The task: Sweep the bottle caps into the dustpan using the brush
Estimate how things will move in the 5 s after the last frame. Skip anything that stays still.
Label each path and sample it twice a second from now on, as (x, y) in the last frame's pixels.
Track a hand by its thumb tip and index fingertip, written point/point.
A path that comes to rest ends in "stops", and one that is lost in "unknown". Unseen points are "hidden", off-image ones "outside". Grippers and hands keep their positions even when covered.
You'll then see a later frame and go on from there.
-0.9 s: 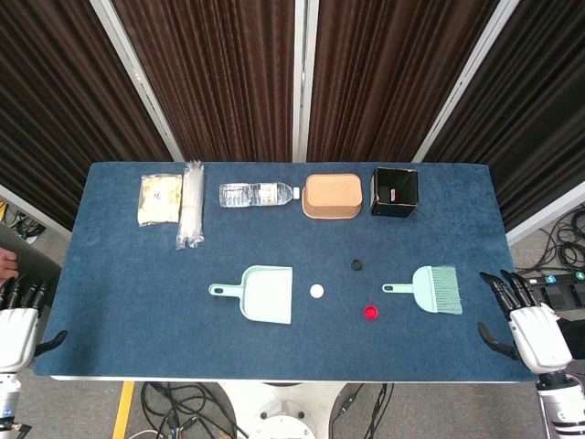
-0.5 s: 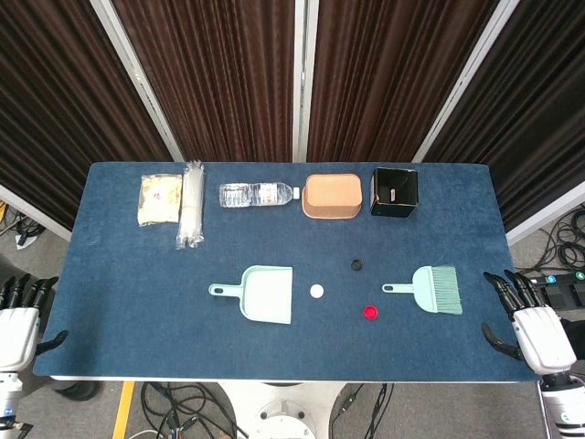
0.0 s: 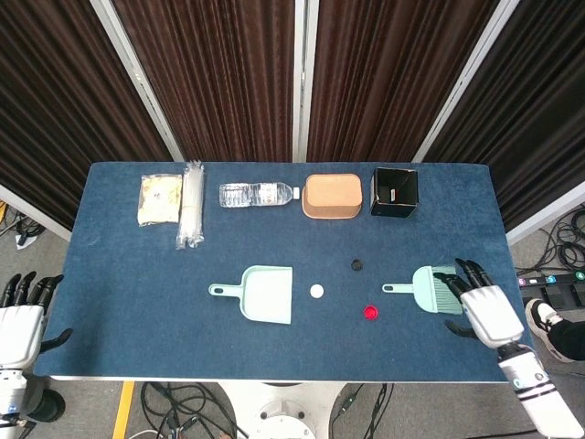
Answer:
mint green brush: (429, 289) (429, 289) (429, 289) (429, 289) (430, 288) (429, 266) (434, 262) (436, 264) (437, 267) (435, 268) (407, 264)
left robot hand: (71, 330)/(63, 276) (73, 330)/(65, 277) (75, 330)/(67, 277) (75, 331)/(67, 278) (85, 322)/(81, 268) (142, 305)/(150, 264) (197, 305)/(207, 273) (218, 300)/(227, 274) (225, 300)/(236, 277) (227, 300)/(238, 277) (228, 296)/(239, 274)
right robot hand: (446, 322)/(434, 274) (409, 300)/(395, 271) (400, 293)/(389, 271) (397, 293)/(387, 273) (404, 290)/(393, 269) (410, 269)/(404, 246) (416, 261)/(410, 239) (417, 263)/(412, 241) (418, 266)/(412, 243) (416, 268)/(411, 245) (387, 264)/(379, 242)

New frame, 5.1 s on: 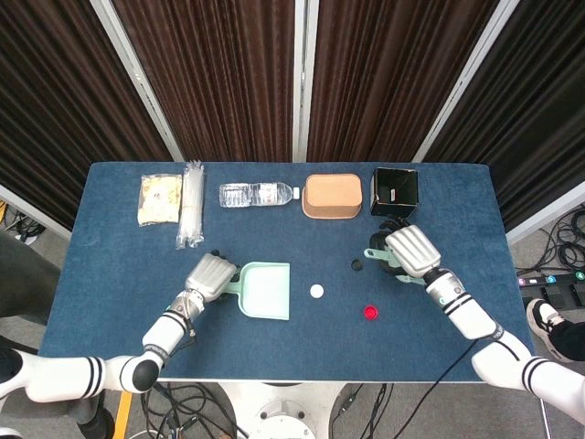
mint green dustpan: (255, 290) (259, 290) (263, 291) (268, 294) (275, 297) (284, 299) (285, 300) (286, 299) (287, 291) stops
mint green brush: (399, 262) (353, 273) (321, 285) (324, 293) (367, 307) (328, 303) (304, 299) (318, 292) (371, 275) (388, 279) (385, 282)
white bottle cap: (316, 291) (316, 291) (312, 294) (303, 302) (307, 305) (318, 309) hidden (286, 312) (289, 305) stops
black bottle cap: (356, 265) hidden hidden hidden (302, 292) hidden hidden hidden (296, 290) stops
red bottle cap: (370, 312) (370, 312) (370, 312) hidden hidden hidden (306, 320) (299, 313) (310, 294) stops
left robot hand: (228, 294)/(239, 273) (233, 292)/(243, 273) (236, 292)/(248, 274) (240, 296)/(252, 277) (246, 298)/(259, 280) (255, 299)/(268, 282) (259, 299)/(271, 282) (260, 298)/(272, 278) (258, 294)/(272, 268) (227, 273)/(239, 239) (148, 270)/(149, 229)
right robot hand: (380, 262)/(371, 241) (336, 276)/(327, 255) (304, 289)/(296, 269) (307, 296)/(303, 278) (352, 310)/(346, 291) (313, 306)/(307, 289) (289, 302)/(284, 285) (302, 295)/(298, 277) (355, 278)/(348, 259) (378, 286)/(364, 264) (420, 274)/(406, 232)

